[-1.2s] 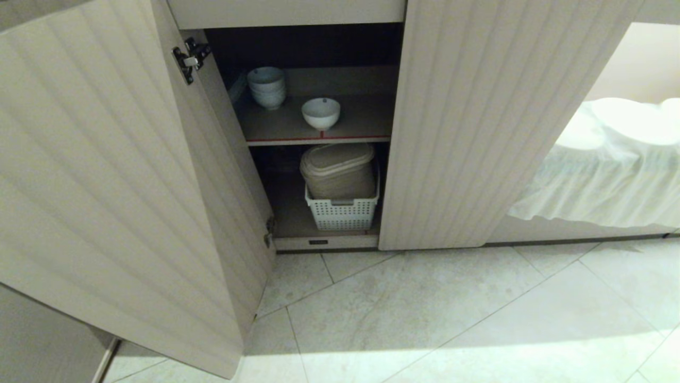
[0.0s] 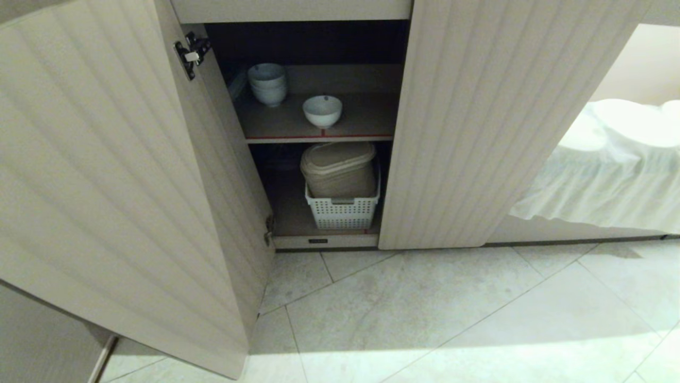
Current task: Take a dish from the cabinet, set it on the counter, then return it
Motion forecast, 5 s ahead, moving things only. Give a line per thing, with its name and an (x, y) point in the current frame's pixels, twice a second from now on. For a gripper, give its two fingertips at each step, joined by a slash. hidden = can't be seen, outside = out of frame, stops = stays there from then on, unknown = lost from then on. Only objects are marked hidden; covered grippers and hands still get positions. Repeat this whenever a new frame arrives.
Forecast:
ribbed beige cabinet door: (126, 170) (126, 170) (126, 170) (126, 170) (126, 170) (126, 170) (126, 170) (132, 168) (141, 165) (150, 161) (208, 161)
robot's left gripper: outside outside outside outside outside outside outside (22, 269)/(24, 269) (50, 251)/(51, 251) (97, 239)/(98, 239) (181, 174)/(182, 174)

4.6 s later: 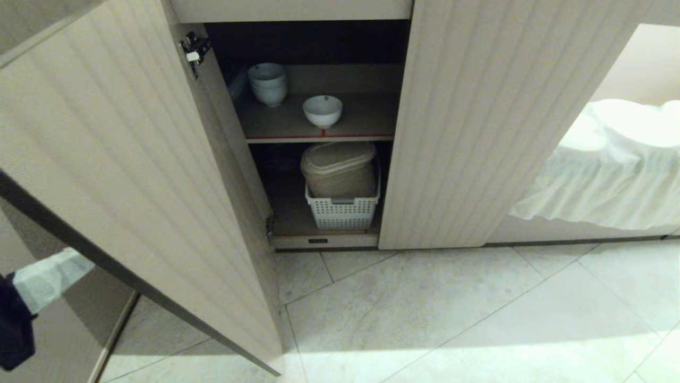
ribbed beige cabinet door: (152, 161) (222, 162) (265, 137) (299, 115) stops
robot's left gripper: (111, 229)/(111, 229) (202, 155)/(203, 155) (284, 103)/(286, 103) (310, 104)/(311, 104) (304, 109)/(305, 109) (250, 86)/(251, 86) (90, 144)/(92, 144) outside outside outside outside

